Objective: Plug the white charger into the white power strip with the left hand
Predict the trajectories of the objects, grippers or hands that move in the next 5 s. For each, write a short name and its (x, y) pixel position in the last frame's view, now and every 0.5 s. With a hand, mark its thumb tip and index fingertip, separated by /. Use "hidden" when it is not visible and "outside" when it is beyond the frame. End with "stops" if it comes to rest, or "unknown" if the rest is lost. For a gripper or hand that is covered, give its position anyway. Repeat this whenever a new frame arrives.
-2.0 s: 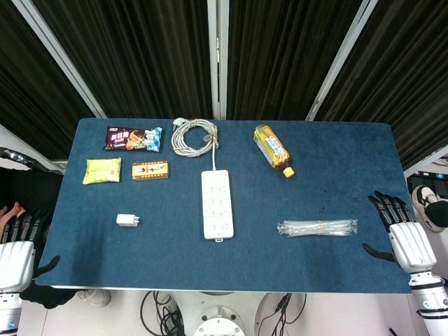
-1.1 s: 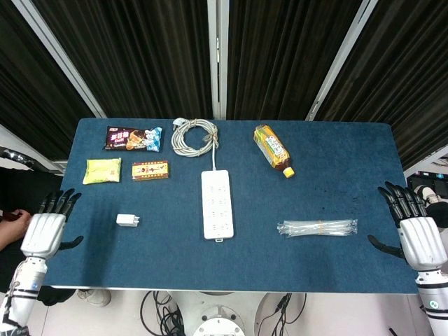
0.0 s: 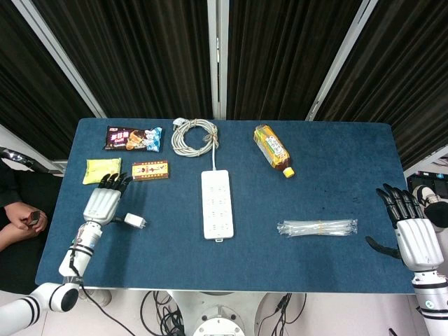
white charger: (135, 221) (151, 228) (151, 228) (151, 228) (152, 228) (153, 223) (162, 207) (188, 188) (207, 183) stops
left robot hand: (124, 220)/(132, 177) (140, 222)/(150, 182) (133, 224)/(143, 185) (144, 238)/(157, 210) (149, 238)/(159, 219) (152, 232)/(158, 216) (162, 216)/(166, 199) (187, 197)/(192, 180) (205, 193)/(210, 177) stops
right robot hand: (366, 237)/(377, 189) (370, 237)/(382, 189) (371, 238)/(382, 190) (370, 239)/(382, 191) (369, 239)/(381, 192) (368, 239)/(380, 192) (368, 239)/(380, 192) (371, 239)/(382, 191) (376, 239)/(388, 191) (379, 240)/(392, 191) (379, 240)/(392, 192)
human hand on the left: (35, 225)/(43, 227) (34, 223)/(46, 225) (34, 222)/(46, 225) (34, 221)/(46, 225) (34, 221)/(46, 225) (34, 221)/(46, 225) (34, 221)/(46, 225) (33, 220)/(46, 222) (28, 216)/(44, 219) stops
human hand on the right: (27, 228)/(38, 225) (29, 229)/(40, 223) (30, 230)/(41, 223) (30, 229)/(41, 223) (31, 229)/(41, 223) (30, 230)/(41, 223) (31, 230)/(41, 223) (28, 226)/(39, 218) (29, 219)/(38, 216) (33, 218)/(40, 219) (34, 221)/(41, 219)

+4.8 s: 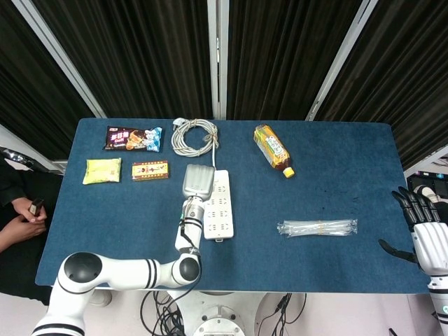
left robot hand: (206, 192)/(211, 178) (206, 193)/(211, 179) (206, 194)/(211, 180) (207, 194)/(212, 180) (208, 194)/(213, 180) (213, 191)/(217, 173) (221, 185)/(222, 175) (223, 171)/(221, 168) (224, 168)/(222, 166) (228, 172)/(226, 171) (232, 175)/(229, 173)

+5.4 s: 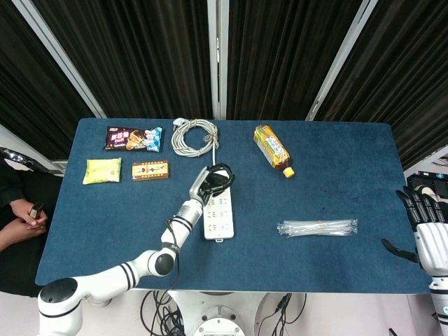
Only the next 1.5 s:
left robot hand: (234, 176)/(231, 174) (233, 174)/(230, 173) (199, 165)/(197, 162) (94, 202)/(90, 165)

